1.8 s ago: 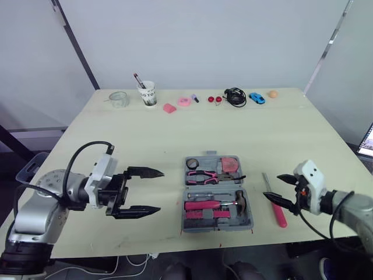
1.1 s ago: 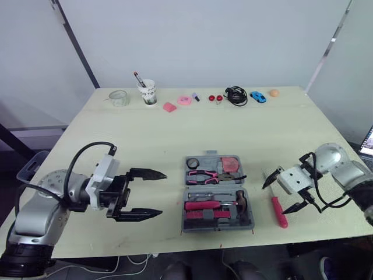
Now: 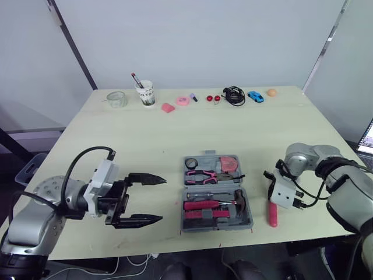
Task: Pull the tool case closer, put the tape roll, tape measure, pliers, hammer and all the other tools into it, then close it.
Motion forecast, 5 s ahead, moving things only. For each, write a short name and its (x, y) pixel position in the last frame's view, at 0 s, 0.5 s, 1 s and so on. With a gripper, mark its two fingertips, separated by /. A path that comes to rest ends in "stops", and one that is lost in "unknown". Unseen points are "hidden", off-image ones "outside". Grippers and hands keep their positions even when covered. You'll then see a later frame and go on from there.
pink-handled screwdriver: (273, 201) (286, 195) (278, 188) (270, 191) (269, 190) (268, 190) (269, 190) (255, 196) (242, 201) (228, 207) (225, 212)
left gripper: (167, 181)/(163, 218) (167, 182)/(164, 218) (169, 182)/(165, 218) (173, 179)/(168, 215) (174, 182)/(168, 218) (173, 181)/(168, 217) (173, 179)/(168, 215) (167, 178)/(163, 213) (162, 176)/(158, 210) (156, 175)/(153, 207) (156, 183)/(151, 217)
right gripper: (269, 200)/(275, 201) (277, 194)/(282, 201) (277, 187)/(274, 191) (268, 187)/(265, 190) (262, 183)/(261, 186) (265, 182)/(263, 184) (273, 184)/(258, 187) (257, 190)/(246, 195) (241, 196)/(235, 203) (226, 202)/(223, 211) (224, 207)/(222, 215)

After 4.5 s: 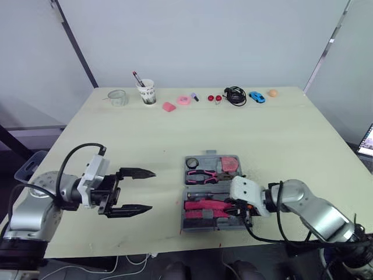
pink-handled screwdriver: (228, 207) (225, 212) (221, 216) (215, 219) (213, 219) (211, 219) stops
left gripper: (156, 175)/(153, 207) (156, 183)/(151, 217) (156, 191)/(150, 227) (156, 197)/(149, 235) (156, 198)/(148, 235) (155, 198)/(147, 236) (154, 198)/(146, 235) (155, 198)/(147, 235) (156, 197)/(149, 234) (157, 199)/(150, 235) (152, 185)/(153, 214)
right gripper: (226, 202)/(223, 211) (224, 207)/(222, 215) (222, 212)/(221, 219) (218, 216)/(218, 222) (215, 215)/(215, 222) (212, 216)/(212, 222) (209, 215)/(209, 222) (204, 211)/(204, 219) (198, 208)/(199, 216) (202, 214)/(202, 216) (225, 197)/(224, 199)

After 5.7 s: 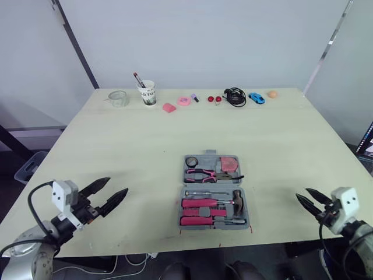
pink-handled screwdriver: (211, 221) (211, 221) (211, 221) (211, 221) (211, 221) (211, 221) (211, 221) (211, 222) (211, 225) (213, 233) (214, 237)
gray tool case: (213, 192) (213, 192) (213, 192) (213, 192) (213, 192) (213, 192) (213, 192) (213, 193) (214, 196) (215, 202) (216, 206)
left gripper: (110, 177)/(128, 188) (91, 191)/(112, 199) (133, 177)/(146, 194) (163, 185)/(163, 187) (171, 186)/(171, 188) (178, 187)/(178, 188) (182, 186)/(182, 187) (186, 185)/(186, 187) (186, 187)/(186, 189) (187, 194)/(187, 196) (187, 198)/(187, 199)
right gripper: (305, 188)/(295, 194) (340, 200)/(318, 206) (290, 173)/(276, 186) (258, 186)/(258, 188) (248, 186)/(248, 187) (240, 185)/(240, 187) (238, 185)/(237, 187) (238, 185)/(237, 187) (239, 188)/(239, 190) (240, 193)/(240, 194) (240, 195)/(240, 197)

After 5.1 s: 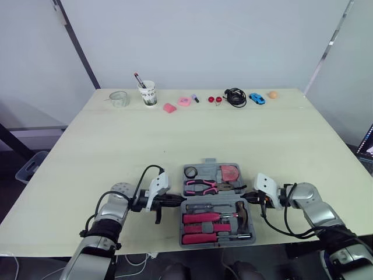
left gripper: (186, 198)/(186, 199) (187, 198)/(187, 199) (175, 196)/(176, 198) (165, 194)/(167, 204) (177, 195)/(181, 223) (195, 210)/(197, 232) (199, 216)/(200, 230) (203, 223)/(203, 227) (205, 226)/(205, 228) (205, 226)/(205, 228) (192, 222)/(192, 224)
right gripper: (240, 195)/(240, 197) (242, 195)/(242, 197) (255, 191)/(253, 196) (272, 185)/(265, 195) (273, 181)/(261, 193) (255, 174)/(246, 184) (244, 175)/(237, 180) (233, 176)/(228, 176) (227, 174)/(223, 173) (226, 169)/(222, 169) (230, 168)/(228, 173)

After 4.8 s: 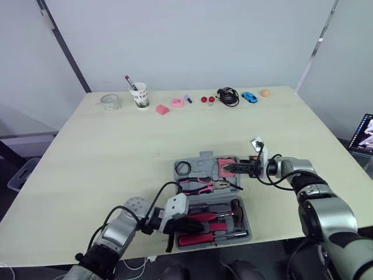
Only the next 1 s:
gray tool case: (211, 202) (213, 210) (217, 220)
left gripper: (205, 226)/(205, 229) (174, 215)/(174, 217) (142, 197)/(150, 213)
right gripper: (227, 166)/(223, 167) (234, 170)/(237, 183) (265, 185)/(261, 203)

